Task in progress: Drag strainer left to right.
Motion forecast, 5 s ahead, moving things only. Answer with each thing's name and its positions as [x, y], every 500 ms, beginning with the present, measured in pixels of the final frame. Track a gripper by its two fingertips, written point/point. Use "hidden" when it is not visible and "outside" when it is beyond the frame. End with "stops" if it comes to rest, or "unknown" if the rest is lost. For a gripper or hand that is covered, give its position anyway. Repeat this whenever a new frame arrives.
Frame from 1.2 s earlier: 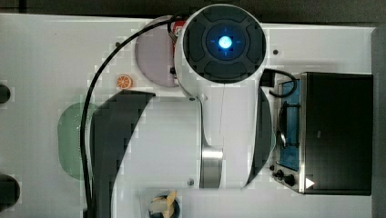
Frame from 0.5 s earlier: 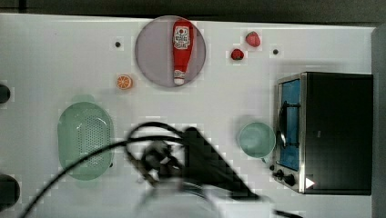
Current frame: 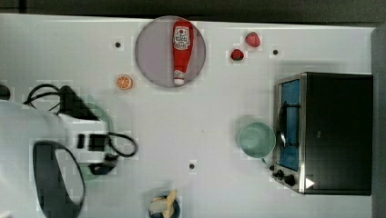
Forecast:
green oval strainer: [86, 140] [86, 140] [86, 140] [86, 140] [91, 136] [96, 137] [115, 136] [141, 134] [168, 132] [193, 131] [206, 131]
robot gripper: [76, 140]/[95, 160] [67, 147]/[79, 164] [69, 147]/[78, 159] [90, 136]/[98, 139] [100, 132]/[107, 134] [106, 135]/[113, 136] [127, 134]/[134, 135] [155, 131]/[162, 132] [183, 128]/[190, 128] [209, 127]/[216, 127] [216, 126]/[225, 126]

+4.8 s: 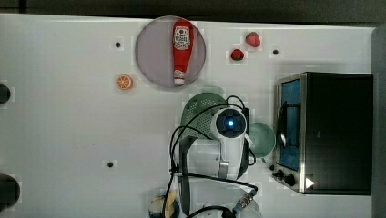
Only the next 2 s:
robot gripper: [221, 129]/[229, 129] [207, 122]/[221, 122] [205, 125]/[225, 124] [223, 142]/[248, 142] [232, 152]/[261, 151]

